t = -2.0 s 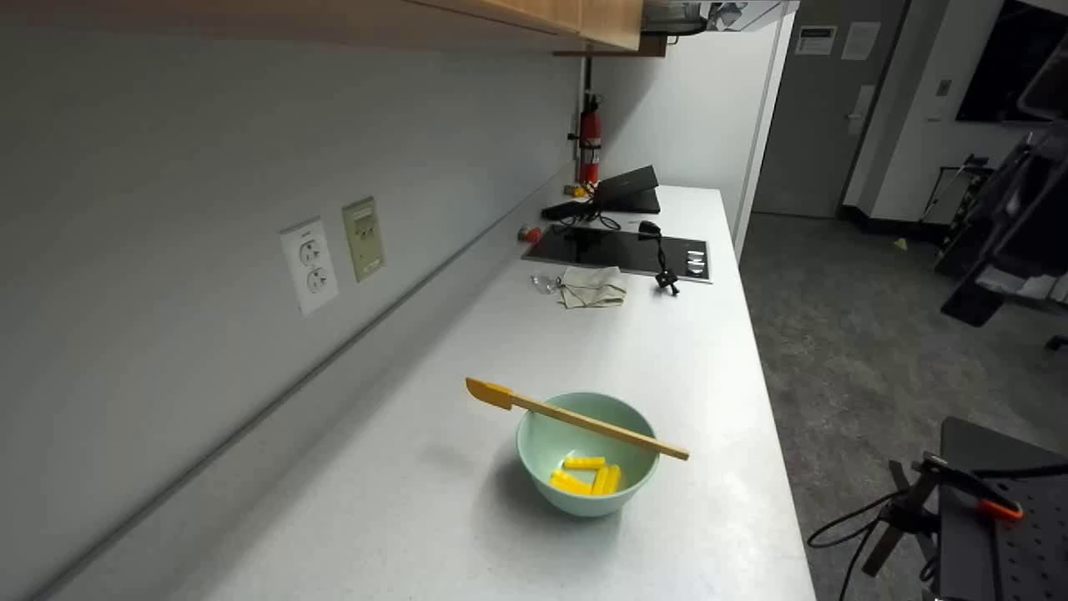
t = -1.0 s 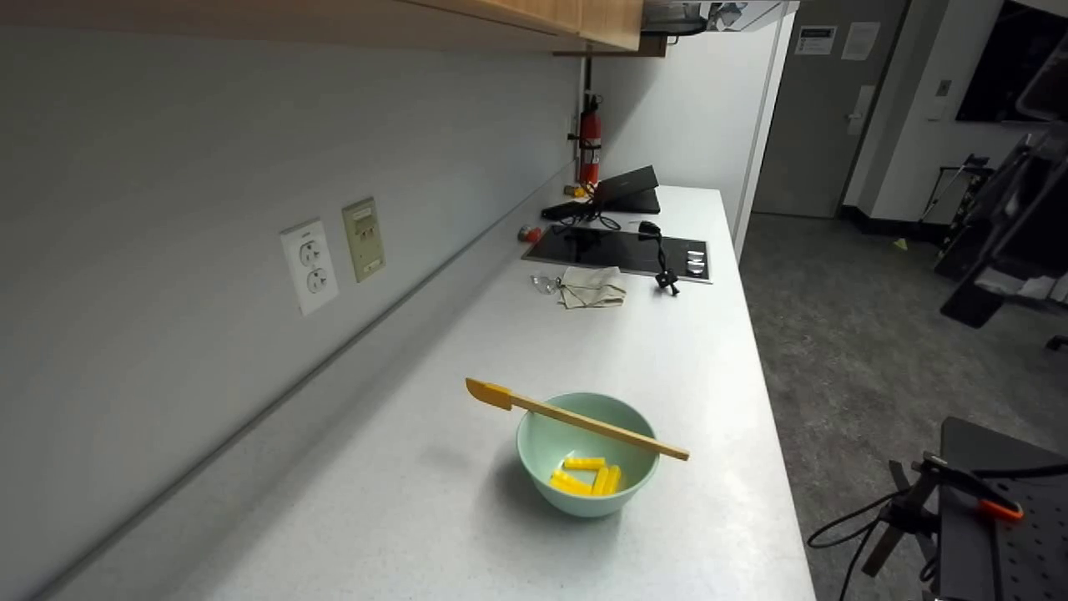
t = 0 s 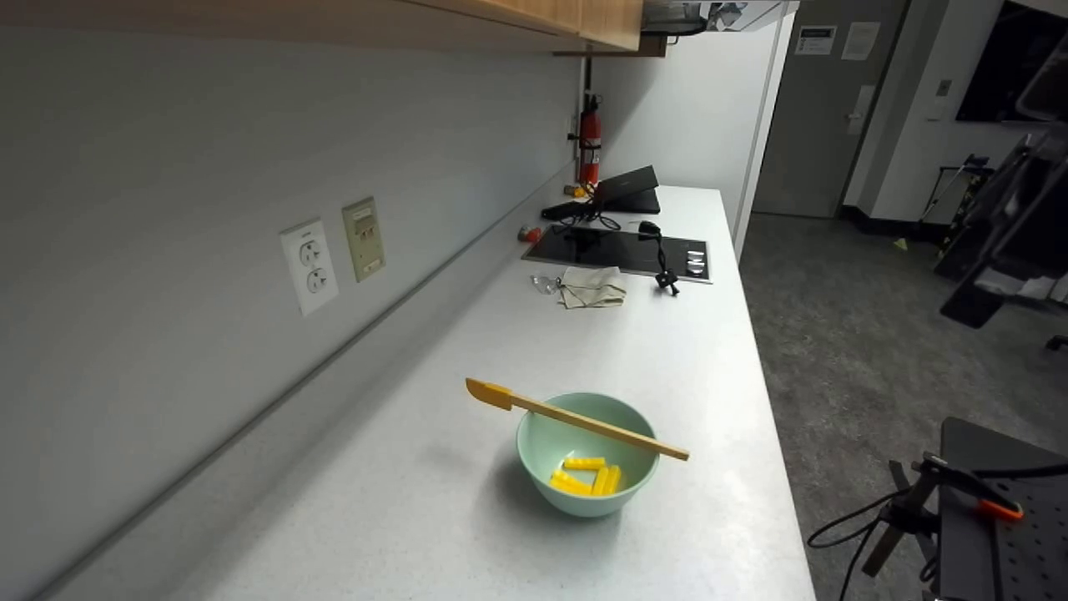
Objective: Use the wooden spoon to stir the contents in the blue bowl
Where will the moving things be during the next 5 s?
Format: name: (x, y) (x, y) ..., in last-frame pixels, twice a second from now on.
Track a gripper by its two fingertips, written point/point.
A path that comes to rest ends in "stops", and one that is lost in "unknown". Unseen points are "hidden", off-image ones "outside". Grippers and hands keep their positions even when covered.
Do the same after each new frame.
gripper: (949, 273)/(957, 312) (947, 278)/(953, 318) (947, 279)/(954, 320) (917, 289)/(930, 340) (840, 298)/(863, 362) (803, 322)/(828, 386) (803, 322)/(828, 386) (802, 318)/(824, 382) (761, 300)/(766, 357) (706, 329)/(704, 385) (676, 370)/(669, 428)

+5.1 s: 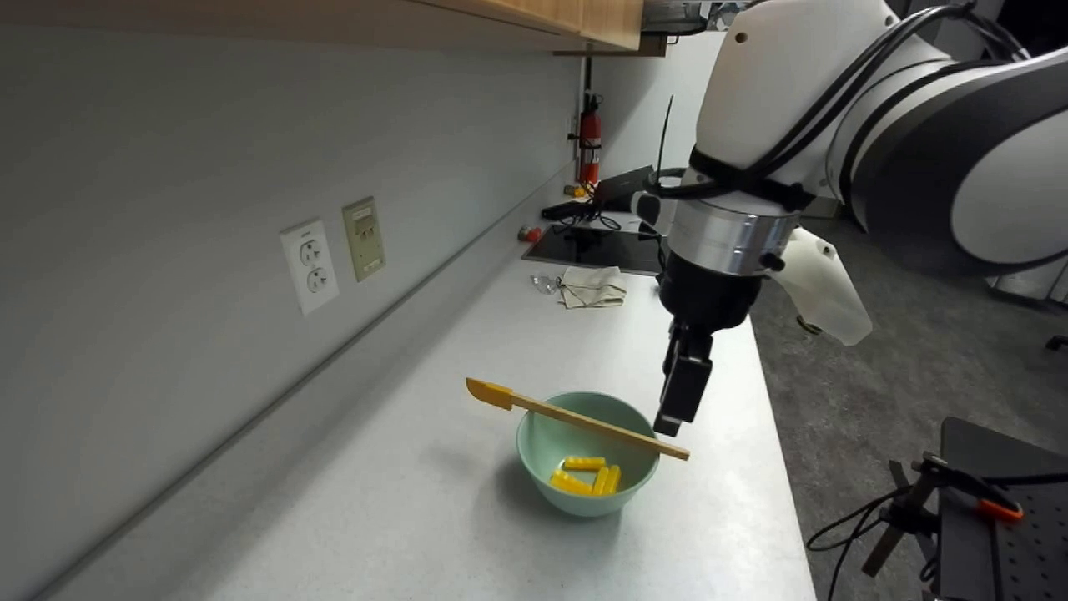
gripper: (671, 372)/(665, 429) (641, 310)/(630, 365) (640, 310)/(628, 364) (644, 326)/(633, 381) (646, 370)/(639, 429) (647, 389)/(641, 450) (650, 389)/(643, 447) (635, 402)/(627, 461) (631, 434)/(624, 480) (627, 457)/(625, 467) (624, 460)/(624, 464)

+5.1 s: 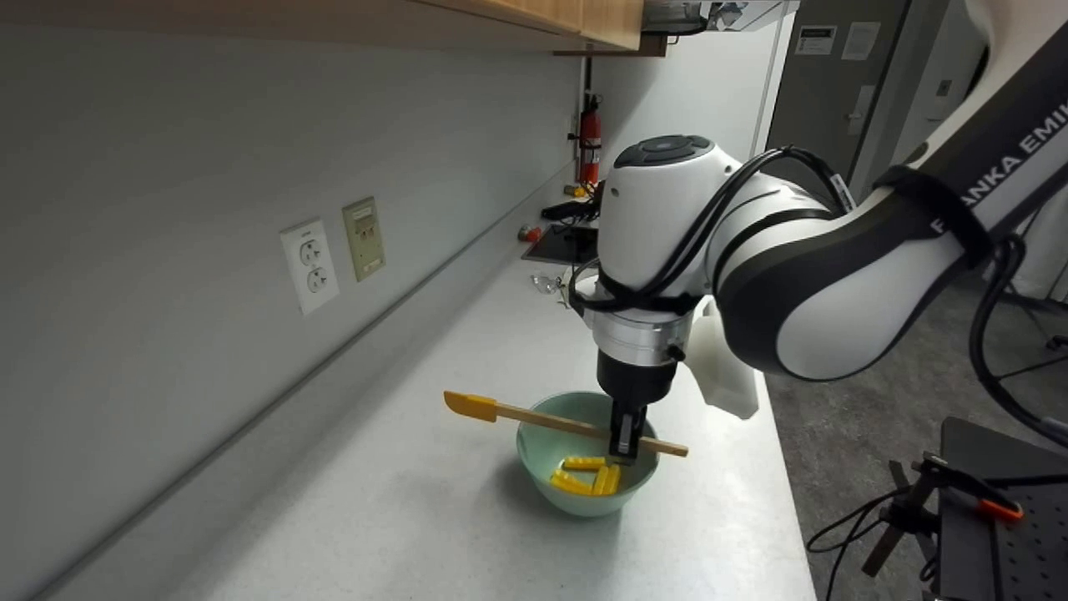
wooden spatula with yellow head: (561, 424) (576, 393) (643, 388) (688, 402) (691, 401) (685, 394) (678, 388) (667, 391) (664, 412) (678, 426) (666, 416)
gripper: (623, 458)/(622, 462) (639, 424)/(639, 428) (710, 412)/(711, 416) (774, 412)/(775, 416) (745, 419)/(747, 423) (786, 426)/(790, 430) (755, 380)/(757, 384) (730, 371)/(732, 375) (733, 395)/(735, 400) (750, 404)/(753, 408) (745, 387)/(748, 391)

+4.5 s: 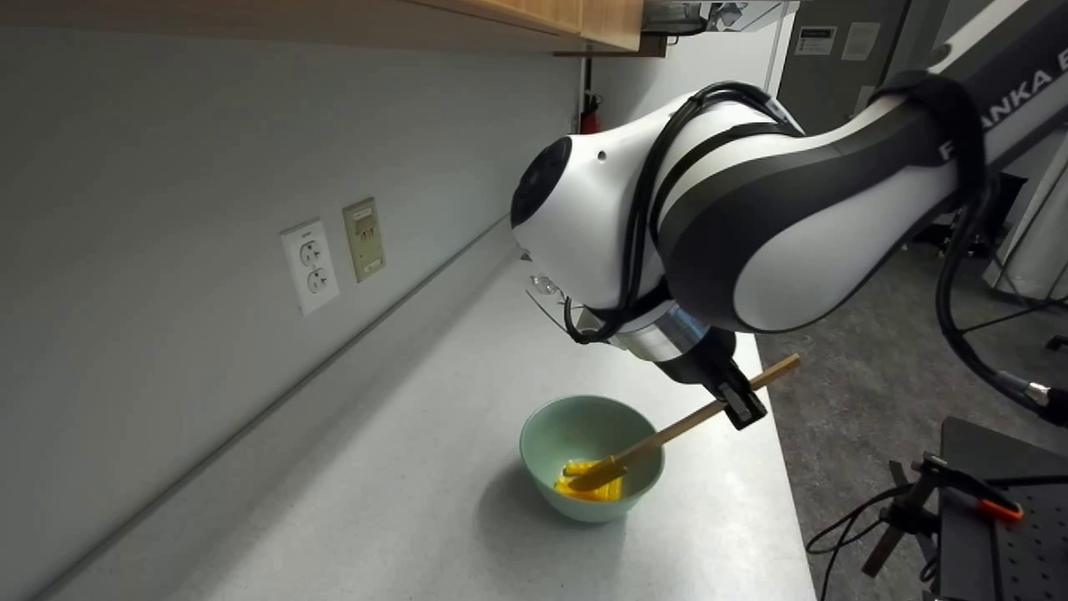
wooden spatula with yellow head: (679, 427) (666, 415) (655, 406) (651, 404) (651, 403) (655, 397) (658, 391) (664, 408) (670, 435) (673, 453) (672, 455)
pale blue-green bowl: (592, 457) (591, 454) (591, 452) (591, 452) (591, 452) (591, 452) (591, 452) (590, 461) (588, 473) stops
pile of yellow sticks: (589, 481) (588, 470) (586, 464) (582, 464) (583, 465) (586, 470) (588, 475) (591, 489) (593, 506) stops
gripper: (751, 404)/(754, 408) (745, 386)/(747, 390) (736, 381)/(738, 385) (726, 381)/(728, 385) (725, 380)/(727, 384) (722, 373)/(724, 377) (727, 368)/(729, 372) (738, 383)/(740, 387) (749, 413)/(751, 417) (755, 433)/(758, 437) (752, 427)/(754, 431)

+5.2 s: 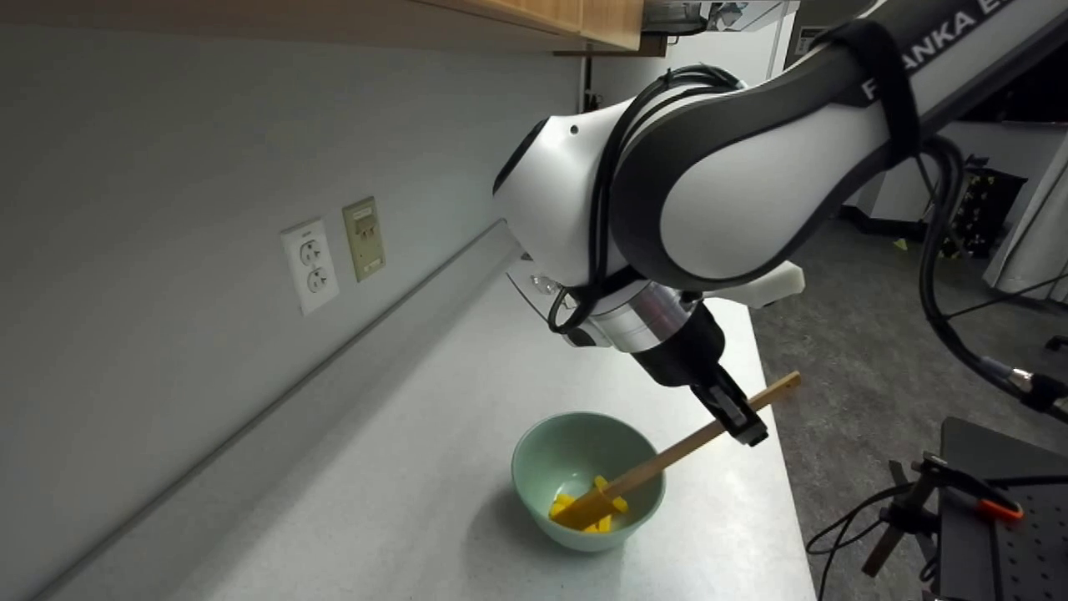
wooden spatula with yellow head: (671, 456) (672, 439) (667, 421) (664, 396) (683, 409) (671, 419) (653, 429) (642, 436) (659, 430) (673, 426) (659, 447)
pile of yellow sticks: (589, 507) (582, 477) (575, 468) (585, 495) (586, 498) (584, 502) (582, 507) (580, 510) (577, 508) (574, 506) (568, 515)
gripper: (754, 432)/(757, 436) (753, 424)/(756, 428) (742, 403)/(744, 407) (742, 380)/(744, 385) (756, 391)/(758, 395) (764, 419)/(766, 423) (759, 438)/(762, 442) (718, 422)/(720, 425) (720, 395)/(722, 399) (751, 405)/(753, 409) (754, 442)/(758, 445)

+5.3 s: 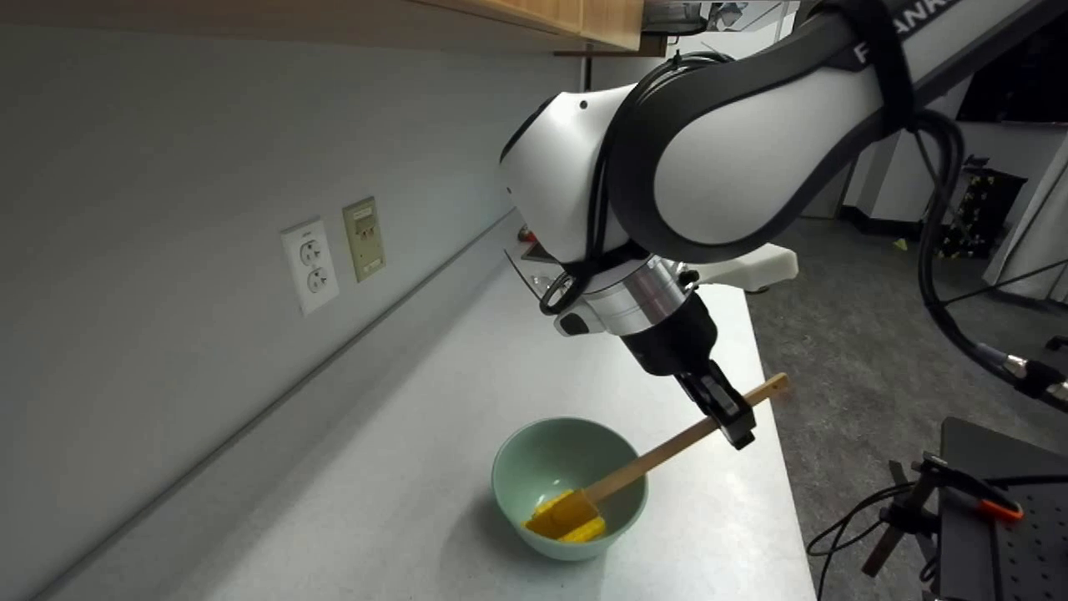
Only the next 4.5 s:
wooden spatula with yellow head: (651, 459) (650, 465) (650, 471) (649, 470) (646, 441) (648, 422) (653, 409) (652, 420) (646, 451) (644, 427)
pale blue-green bowl: (569, 487) (567, 492) (564, 497) (562, 501) (563, 501) (563, 492) (562, 474) stops
pile of yellow sticks: (566, 519) (562, 524) (559, 529) (556, 533) (556, 533) (557, 524) (557, 504) stops
gripper: (741, 437)/(744, 440) (733, 417)/(735, 420) (744, 442)/(747, 446) (736, 455)/(739, 459) (727, 429)/(730, 433) (726, 418)/(728, 421) (723, 394)/(724, 398) (730, 411)/(732, 415) (729, 443)/(731, 447) (720, 417)/(722, 421)

